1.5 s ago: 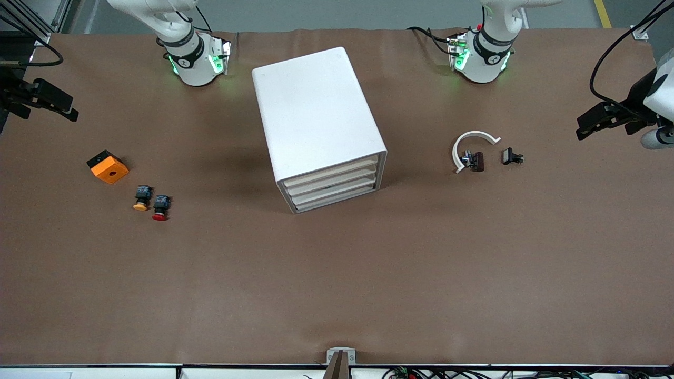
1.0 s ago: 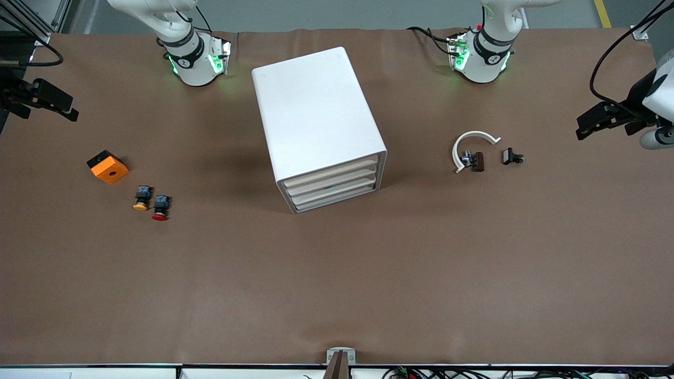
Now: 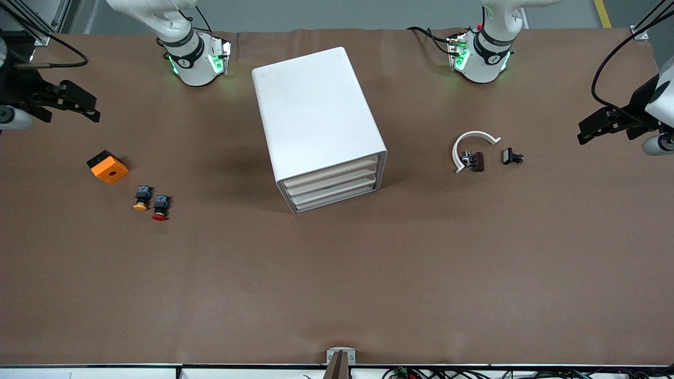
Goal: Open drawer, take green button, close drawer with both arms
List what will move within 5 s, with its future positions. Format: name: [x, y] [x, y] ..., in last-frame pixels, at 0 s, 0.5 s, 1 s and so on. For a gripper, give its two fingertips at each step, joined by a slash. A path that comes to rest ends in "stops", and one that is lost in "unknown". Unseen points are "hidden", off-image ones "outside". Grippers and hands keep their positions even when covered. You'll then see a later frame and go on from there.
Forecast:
robot's left gripper: [581, 141]/[625, 137] [567, 150]/[610, 146] [536, 158]/[574, 157] [467, 176]/[500, 180] [422, 207]/[448, 215] [394, 222]/[414, 233] [371, 218]/[384, 229] [362, 209]/[370, 222] [356, 191]/[359, 202] [357, 191]/[360, 199] [347, 188]/[352, 195]
robot's right gripper: [54, 119]/[98, 118] [80, 131]/[121, 128] [117, 143]/[157, 137] [167, 150]/[205, 150] [199, 165]/[232, 178] [193, 178]/[216, 200] [202, 178]/[226, 199] [228, 166]/[244, 195] [244, 158]/[256, 190] [250, 156]/[263, 187] [242, 158]/[263, 184]

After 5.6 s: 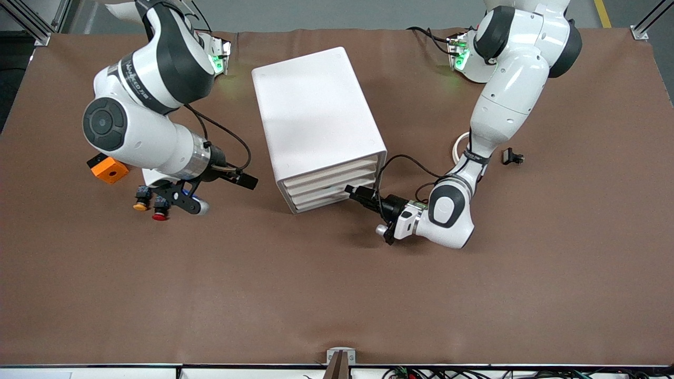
white drawer: [322, 151] [322, 151] [323, 152] [323, 155] [327, 168] [332, 184] [337, 201] [340, 209] stops
green button: hidden hidden hidden [323, 186] [327, 198] [332, 213] [337, 229] [339, 238] stops
robot's left gripper: [345, 188]/[349, 194] [340, 184]/[344, 189] [339, 183]/[340, 186] [339, 187]/[340, 189] [344, 203]/[345, 205] [351, 223]/[353, 224] [355, 237]/[356, 239] [355, 258]/[366, 266] [379, 265]/[403, 269] [448, 247]/[481, 249] [517, 216]/[558, 217]
robot's right gripper: [226, 168]/[255, 183] [219, 197]/[249, 208] [230, 220]/[259, 231] [248, 224]/[278, 233] [263, 221]/[291, 232] [278, 222]/[297, 245] [304, 220]/[316, 248] [327, 215]/[336, 244] [323, 212]/[329, 242] [332, 213]/[335, 244] [331, 224]/[328, 256]

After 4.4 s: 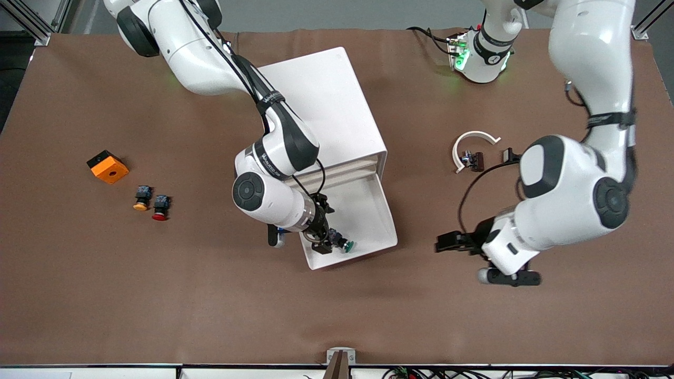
robot's left gripper: [436, 249]/[467, 252] [509, 218]/[549, 220] [542, 205]/[584, 206] [544, 201]/[585, 202] [543, 198]/[585, 199] [542, 197]/[583, 198] [540, 196]/[581, 198] [539, 195]/[580, 197] [539, 195]/[580, 197] [535, 195]/[576, 196] [531, 194]/[572, 195]
robot's right gripper: [332, 213]/[335, 243] [331, 224]/[328, 255] [337, 227]/[332, 258] [339, 228]/[333, 258] [341, 228]/[337, 256] [344, 236]/[341, 249] [344, 236]/[342, 248] [344, 237]/[342, 245] [346, 230]/[345, 239] [349, 230]/[349, 230] [347, 220]/[346, 234]

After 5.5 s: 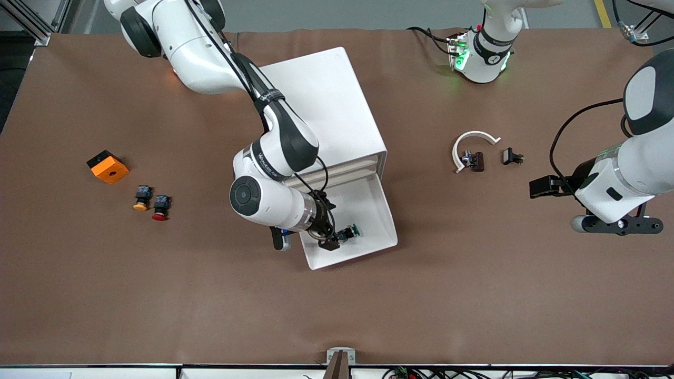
green button: [345, 234] [345, 234] [345, 234] [345, 234] [345, 234] [345, 234] [343, 233] [341, 230] [318, 225] [273, 213] [234, 207]
robot's left gripper: [533, 194]/[573, 195] [534, 195]/[575, 195] [532, 210]/[571, 210] [518, 232]/[555, 232] [512, 234]/[549, 233] [494, 233]/[531, 230] [489, 232]/[526, 230] [465, 236]/[500, 232] [427, 256]/[459, 249] [392, 271]/[420, 264] [374, 279]/[401, 275]
robot's right gripper: [334, 209]/[341, 239] [327, 221]/[333, 251] [336, 219]/[341, 249] [337, 221]/[343, 250] [340, 221]/[346, 249] [343, 231]/[345, 241] [343, 231]/[345, 241] [339, 227]/[341, 238] [319, 226]/[321, 239] [263, 205]/[269, 216] [218, 211]/[228, 216]

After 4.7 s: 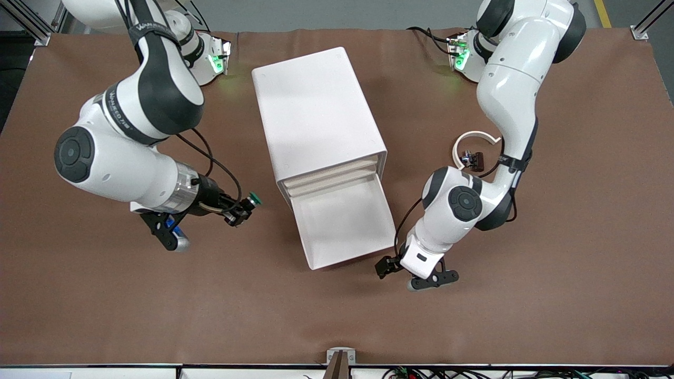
white drawer: [340, 211] [340, 211] [340, 211] [337, 201] [333, 188] [330, 175] [328, 171] [327, 168] [327, 168] [326, 163] [323, 154]
green button: [247, 205] [222, 209] [196, 213] [184, 217] [178, 222] [173, 227] [175, 229] [176, 226] [178, 214] stops
robot's left gripper: [380, 276]/[408, 270] [367, 281]/[392, 278] [352, 272]/[378, 270] [348, 263]/[375, 261] [333, 248]/[359, 242] [329, 233]/[354, 226] [327, 228]/[353, 221] [327, 226]/[353, 223] [322, 226]/[348, 221] [320, 221]/[346, 212] [312, 208]/[337, 200]
robot's right gripper: [241, 207]/[249, 215] [202, 215]/[213, 215] [186, 224]/[197, 221] [180, 230]/[190, 223] [171, 237]/[177, 227] [178, 232]/[175, 222] [183, 227]/[174, 222] [181, 225]/[171, 223] [184, 209]/[174, 207] stops

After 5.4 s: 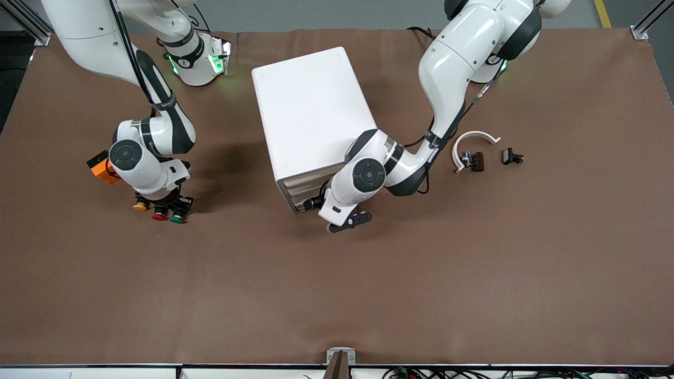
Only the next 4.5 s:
robot's left gripper: [310, 205]/[336, 198] [317, 216]/[344, 210] [385, 239]/[416, 228] [494, 223]/[531, 212] [556, 171]/[600, 163] [573, 131]/[620, 124] [574, 118]/[621, 111] [570, 133]/[614, 126] [578, 142]/[620, 135] [571, 129]/[613, 124]
robot's right gripper: [184, 211]/[173, 209] [189, 212]/[162, 207] [187, 211]/[163, 199] [203, 211]/[196, 188] [181, 214]/[197, 189] [148, 211]/[177, 197] [140, 199]/[172, 197] [129, 190]/[162, 190] [110, 169]/[146, 171] [69, 150]/[110, 152]

